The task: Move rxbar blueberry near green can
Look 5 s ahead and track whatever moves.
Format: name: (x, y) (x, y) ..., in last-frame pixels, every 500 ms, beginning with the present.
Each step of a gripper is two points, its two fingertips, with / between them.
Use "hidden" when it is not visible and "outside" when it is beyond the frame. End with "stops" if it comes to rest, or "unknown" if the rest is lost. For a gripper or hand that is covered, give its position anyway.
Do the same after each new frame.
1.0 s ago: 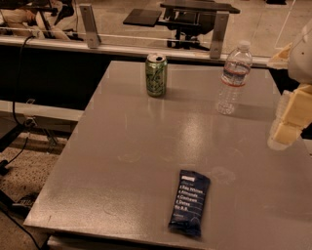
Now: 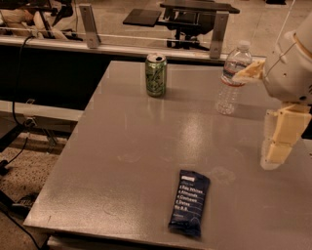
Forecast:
dark blue RXBAR snack bar: (189, 203) (189, 203) (189, 203) (189, 203) (189, 203) (189, 203) (189, 203) (188, 199) (184, 188) (169, 151) (157, 126)
white robot gripper with yellow fingers: (234, 79)/(266, 167) (202, 104)/(253, 195) (165, 138)/(237, 225) (150, 159)/(232, 226) (149, 171)/(227, 223) (154, 180)/(222, 219) (171, 194)/(208, 212) (175, 192)/(204, 208) (174, 183)/(196, 198) (162, 144)/(178, 160) (153, 120)/(163, 135)

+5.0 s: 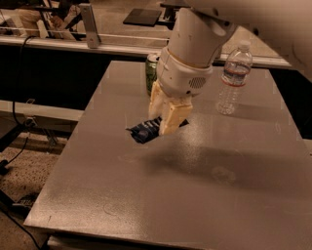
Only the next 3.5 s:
dark blue RXBAR snack bar: (157, 126) (159, 123) (163, 112) (168, 99) (167, 94) (167, 94) (171, 98) (176, 105)
white robot gripper with yellow fingers: (153, 120)/(163, 135) (154, 115)/(163, 131) (159, 104)/(166, 121) (164, 92)/(169, 107) (164, 88)/(169, 102) (164, 88)/(169, 101) (166, 90)/(171, 104) (165, 69)/(180, 116)

